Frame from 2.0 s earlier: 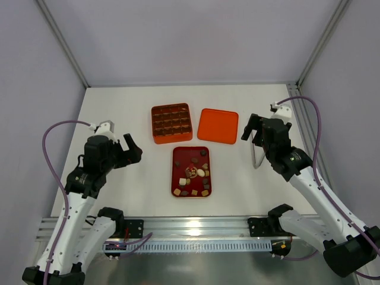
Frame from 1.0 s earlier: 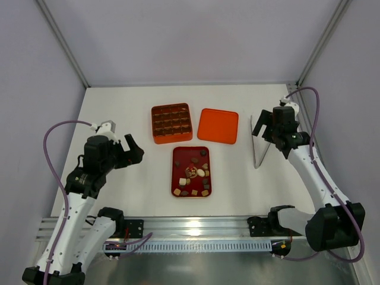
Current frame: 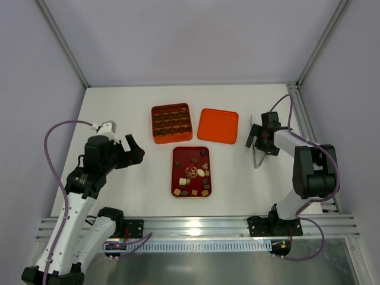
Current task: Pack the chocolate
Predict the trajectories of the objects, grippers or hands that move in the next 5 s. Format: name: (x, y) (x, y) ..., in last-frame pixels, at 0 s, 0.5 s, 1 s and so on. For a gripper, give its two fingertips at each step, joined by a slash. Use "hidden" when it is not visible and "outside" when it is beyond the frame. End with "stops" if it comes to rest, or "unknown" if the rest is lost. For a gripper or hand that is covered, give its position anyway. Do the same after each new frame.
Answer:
metal tongs: (260, 141) (259, 140) (258, 139) (257, 140) (256, 136) (250, 135) (230, 142) (211, 159) (208, 164) (209, 167) (210, 168)
robot's right gripper: (250, 147)/(268, 153) (252, 146)/(266, 150) (252, 145)/(266, 149) (252, 147)/(262, 149) (252, 138)/(262, 141) (250, 139)/(259, 140) (229, 147)/(236, 146) (210, 165)/(217, 162) (207, 169)/(214, 166) (207, 172)/(214, 169) (209, 173)/(216, 170)

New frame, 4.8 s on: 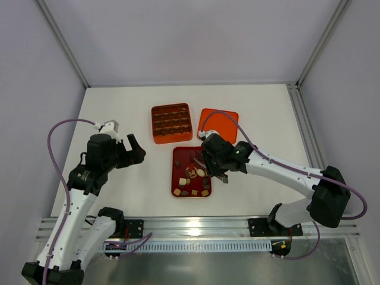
metal tongs: (210, 167) (210, 169) (211, 169) (210, 167) (204, 158) (189, 129) (176, 117) (169, 115) (168, 117) (174, 116) (189, 130)
oval brown chocolate: (195, 160) (195, 160) (195, 159) (195, 158) (188, 147) (174, 118) (163, 107) (157, 107) (157, 110) stops
robot's right gripper: (209, 172)/(215, 169) (210, 173)/(216, 170) (210, 174)/(215, 171) (210, 172)/(215, 169) (207, 166)/(211, 164) (190, 133)/(194, 131) (175, 120)/(179, 119) (169, 120)/(173, 120) (166, 123)/(172, 122) (166, 121)/(174, 119) (192, 128)/(199, 126)

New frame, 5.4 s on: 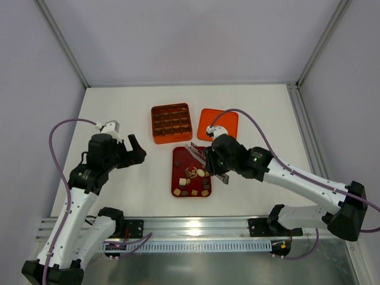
metal tongs: (207, 162) (206, 178) (205, 185) (200, 169) (194, 148) (184, 119) (177, 116) (176, 116) (178, 117) (190, 122) (199, 161)
rectangular brown chocolate: (188, 173) (188, 173) (188, 173) (183, 156) (178, 133) (171, 105) (166, 106) (166, 109) stops
robot's right gripper: (206, 168)/(213, 165) (204, 185)/(210, 182) (203, 189)/(209, 186) (204, 188)/(208, 186) (198, 166)/(202, 165) (184, 123)/(188, 121) (176, 122)/(179, 121) (175, 122)/(180, 121) (172, 118)/(179, 116) (187, 126)/(194, 124) (200, 169)/(206, 166)

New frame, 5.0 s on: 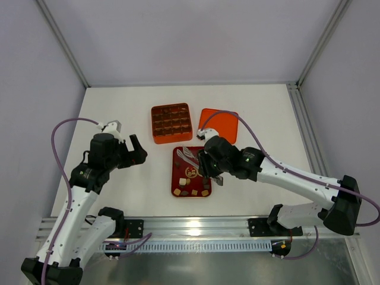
metal tongs: (200, 165) (197, 169) (195, 172) (195, 172) (193, 140) (188, 123) (185, 117) (188, 118) (198, 138) (209, 168) (211, 179)
dark chocolate piece: (178, 164) (178, 164) (178, 163) (178, 161) (178, 126) (176, 110) stops
robot's right gripper: (200, 171)/(206, 168) (196, 175)/(202, 172) (193, 177)/(200, 174) (195, 177)/(199, 175) (193, 143)/(198, 141) (187, 123)/(191, 122) (184, 122)/(189, 121) (183, 122)/(190, 120) (199, 135)/(206, 133) (209, 179)/(215, 176) (209, 182)/(216, 179)

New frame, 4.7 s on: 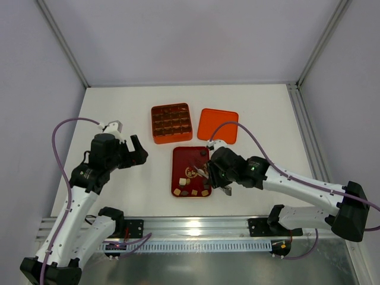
metal tongs: (212, 179) (211, 179) (210, 179) (211, 181) (212, 183) (211, 185) (210, 184) (208, 179) (202, 161) (197, 136) (193, 117)
small brown chocolate: (194, 169) (194, 169) (194, 169) (194, 169) (194, 169) (194, 169) (193, 170) (191, 166) (188, 147) (185, 123) (183, 105)
robot's right gripper: (210, 182)/(216, 179) (208, 182)/(215, 179) (207, 182)/(213, 180) (208, 184)/(214, 181) (209, 186)/(216, 183) (208, 188)/(215, 185) (208, 187)/(213, 185) (205, 181)/(210, 179) (203, 161)/(208, 159) (198, 125)/(202, 124) (192, 122)/(196, 121)

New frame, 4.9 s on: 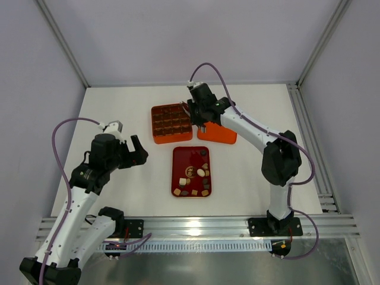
metal tongs: (193, 117) (193, 118) (192, 117) (201, 120) (208, 161) (205, 181) (204, 185) stops
robot's right gripper: (192, 121)/(197, 120) (191, 121)/(196, 120) (190, 121)/(196, 119) (196, 123)/(203, 121) (209, 165)/(216, 162) (206, 187)/(213, 182) (206, 191)/(212, 186) (206, 191)/(212, 185) stops

